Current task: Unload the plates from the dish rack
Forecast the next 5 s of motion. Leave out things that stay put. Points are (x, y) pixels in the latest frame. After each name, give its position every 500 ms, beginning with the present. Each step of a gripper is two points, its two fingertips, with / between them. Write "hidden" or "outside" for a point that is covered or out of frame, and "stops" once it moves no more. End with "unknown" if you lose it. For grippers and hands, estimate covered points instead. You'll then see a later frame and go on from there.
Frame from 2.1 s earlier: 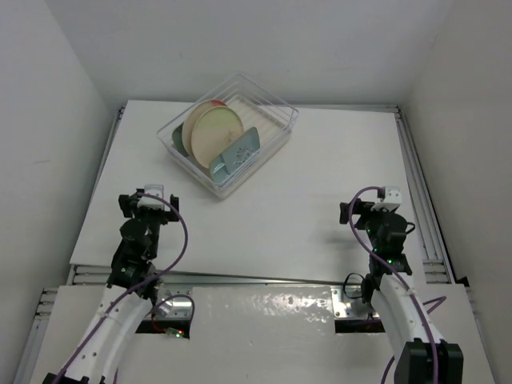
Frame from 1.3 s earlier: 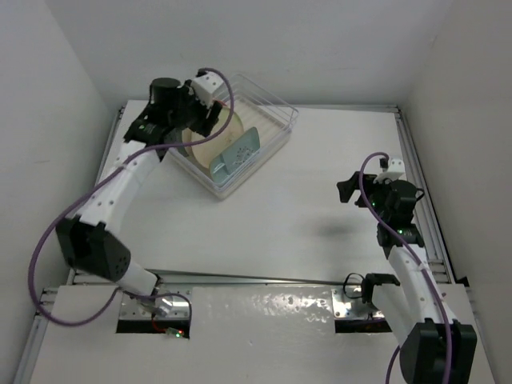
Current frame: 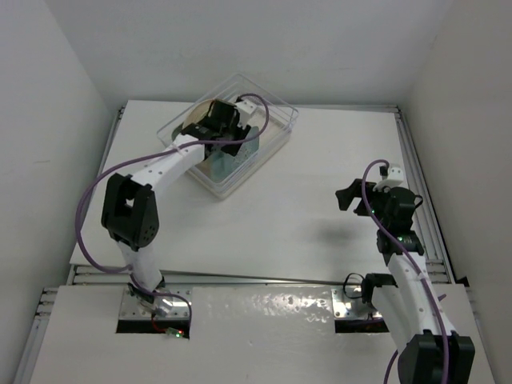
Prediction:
teal rectangular divided plate: (235, 154) (235, 155) (235, 155) (236, 150) (238, 138) (242, 133) (258, 141) (269, 165) (270, 173) (270, 175) (269, 178)
robot's left gripper: (227, 141)/(237, 147) (235, 136)/(238, 139) (229, 147)/(233, 149) (230, 140)/(234, 143) (231, 126)/(235, 129) (233, 121)/(237, 124) (253, 132)/(256, 135) (269, 153)/(271, 156) (270, 162)/(271, 165) stops
robot's right gripper: (338, 191)/(361, 193) (338, 191)/(362, 193) (337, 193)/(361, 195) (338, 193)/(362, 195) (338, 193)/(362, 194) (338, 192)/(361, 194) (337, 183)/(362, 185) (329, 182)/(352, 183) (309, 168)/(325, 163) (293, 167)/(302, 162) (290, 168)/(291, 167)

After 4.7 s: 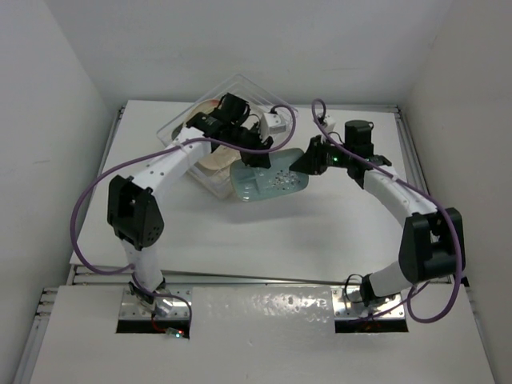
teal rectangular divided plate: (269, 174) (269, 181) (284, 169) (325, 137) (364, 144) (361, 147) (357, 148) stops
robot's left gripper: (270, 163)/(272, 167) (269, 149)/(275, 160) (256, 126)/(274, 146) (214, 108)/(241, 126) (189, 123)/(214, 138) (189, 127)/(214, 140) (188, 126)/(214, 140) (189, 125)/(214, 139) (197, 120)/(213, 129) (197, 116)/(213, 125) (197, 123)/(211, 130)
robot's right gripper: (291, 166)/(292, 165) (291, 179)/(292, 178) (298, 180)/(299, 180) (338, 153)/(339, 154) (367, 161)/(368, 163) (361, 163)/(360, 165) (363, 161)/(360, 171) (360, 163)/(357, 174) (356, 165)/(353, 180) (348, 169)/(350, 184) (348, 157)/(353, 170)

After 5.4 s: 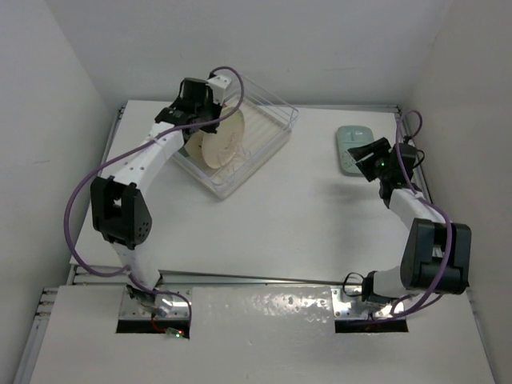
cream and green round plate: (223, 138) (224, 133) (225, 119) (230, 111) (250, 122) (260, 154) (279, 181) (297, 202) (304, 211) stops
robot's left gripper: (213, 121)/(216, 123) (216, 119)/(219, 122) (217, 106)/(221, 109) (219, 96)/(223, 99) (250, 96)/(253, 99) (255, 133)/(257, 137) (275, 160)/(276, 164) (290, 186)/(291, 188) (293, 190)/(295, 191) (290, 195)/(294, 196) (285, 191)/(293, 193)
robot's right gripper: (350, 150)/(357, 162) (353, 146)/(360, 157) (355, 145)/(364, 156) (356, 145)/(364, 156) (339, 142)/(353, 146) (306, 143)/(321, 136) (316, 158)/(335, 153) (327, 180)/(349, 179) (327, 187)/(349, 188) (328, 190)/(350, 190) (331, 193)/(354, 193)

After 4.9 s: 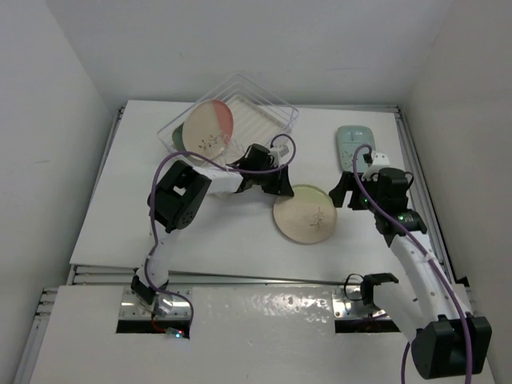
cream and pink round plate: (207, 130) (207, 130) (207, 130) (207, 130) (207, 130) (209, 131) (211, 124) (212, 103) (229, 100) (291, 162) (305, 199)
robot's left gripper: (286, 193)/(293, 195) (282, 186)/(293, 189) (290, 140)/(303, 148) (190, 82)/(216, 92) (188, 105)/(211, 115) (204, 116)/(208, 118) (205, 114)/(209, 116) (206, 87)/(210, 90) (221, 81)/(226, 83) (289, 138)/(292, 142) (304, 183)/(306, 186)
robot's right gripper: (330, 192)/(353, 192) (332, 194)/(355, 193) (330, 181)/(353, 181) (324, 178)/(346, 177) (322, 178)/(343, 177) (321, 180)/(342, 180) (321, 179)/(342, 180) (320, 177)/(340, 178) (320, 176)/(340, 177) (345, 172)/(370, 177) (349, 186)/(376, 192)

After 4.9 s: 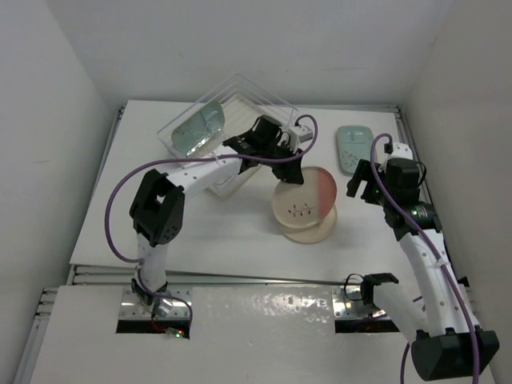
cream and pink round plate: (304, 198) (309, 204) (311, 208) (304, 210) (302, 211) (307, 211) stops
robot's left gripper: (302, 179)/(304, 181) (309, 190)/(310, 192) (307, 189)/(308, 191) (292, 193)/(297, 197) (291, 193)/(299, 200) (296, 189)/(306, 198) (297, 189)/(308, 203) (297, 185)/(310, 205) (297, 176)/(310, 197) (287, 127)/(298, 139) (170, 96)/(195, 109)
robot's right gripper: (350, 183)/(377, 189) (346, 194)/(371, 200) (345, 194)/(371, 200) (343, 194)/(368, 200) (343, 193)/(368, 199) (343, 193)/(368, 199) (343, 193)/(369, 199) (342, 193)/(368, 199) (341, 194)/(367, 199) (343, 185)/(369, 189) (336, 182)/(361, 185)

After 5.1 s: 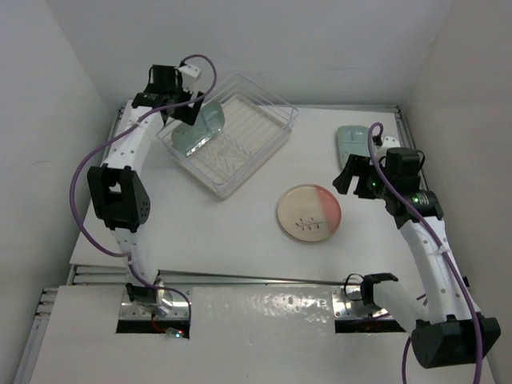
teal rectangular divided plate: (198, 129) (198, 128) (198, 128) (199, 119) (201, 108) (210, 92) (226, 96) (232, 107) (234, 109) (265, 124) (312, 133)
robot's left gripper: (170, 104)/(195, 117) (177, 126)/(188, 133) (181, 126)/(184, 128) (180, 102)/(183, 104) (183, 98)/(186, 100) (187, 85)/(191, 86) (202, 96)/(205, 96) (207, 107)/(209, 106) (208, 113)/(212, 112) (196, 120)/(216, 120) (189, 128)/(211, 129)
robot's right gripper: (335, 182)/(360, 185) (334, 182)/(359, 186) (336, 182)/(360, 185) (336, 181)/(360, 185) (335, 181)/(360, 184) (320, 147)/(335, 158) (255, 115)/(268, 126) (235, 115)/(245, 125) (236, 116)/(238, 118) (267, 137)/(269, 138) (334, 142)/(337, 142)

